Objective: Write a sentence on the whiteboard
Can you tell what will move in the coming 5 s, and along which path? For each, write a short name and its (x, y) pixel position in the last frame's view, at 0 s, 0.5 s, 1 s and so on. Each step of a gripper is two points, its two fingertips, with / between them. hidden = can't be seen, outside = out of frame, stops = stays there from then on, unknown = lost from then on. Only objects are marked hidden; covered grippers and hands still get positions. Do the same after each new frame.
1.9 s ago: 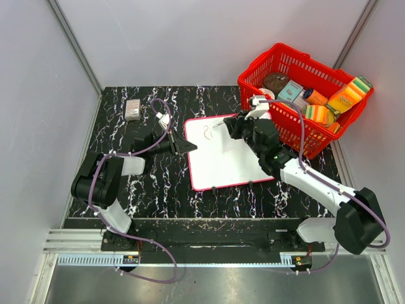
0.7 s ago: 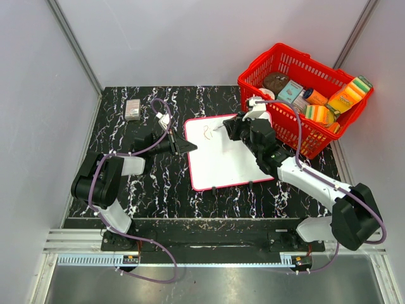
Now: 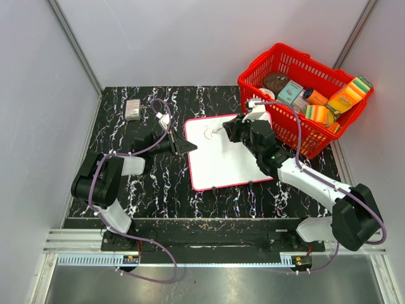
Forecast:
whiteboard marker: (225, 126) (225, 129) (226, 132) (227, 132) (235, 126) (231, 127) (230, 127) (231, 126) (232, 125) (231, 124) (230, 128)
robot's right gripper: (226, 123)/(227, 123) (228, 126)/(229, 126) (227, 129)/(228, 129) (227, 131)/(228, 131) (236, 123)/(237, 123) (232, 126)/(233, 126) stops

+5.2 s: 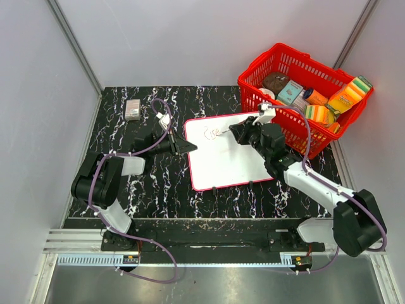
whiteboard marker: (230, 129) (233, 130) (235, 129) (236, 130) (236, 132) (240, 132) (245, 131) (245, 131) (244, 131) (243, 128) (244, 123)
robot's right gripper: (232, 126)/(233, 126) (234, 128)/(235, 128) (237, 125)/(238, 126) (238, 127)/(239, 127) (237, 129)/(238, 129) (244, 127)/(245, 127) (248, 128)/(249, 128) (247, 129)/(248, 129) (246, 129)/(247, 129) (244, 125)/(245, 125) (246, 120)/(247, 120)

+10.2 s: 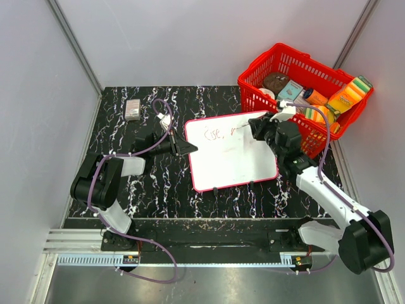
robot's right gripper: (252, 120)/(253, 120) (250, 122)/(251, 122) (250, 122)/(251, 122) (253, 121)/(254, 121) (253, 119)/(254, 119) (250, 121)/(251, 121) (251, 124)/(252, 125) (254, 124)/(255, 125) (261, 120)/(262, 120) (260, 120)/(261, 120) (257, 119)/(258, 119)

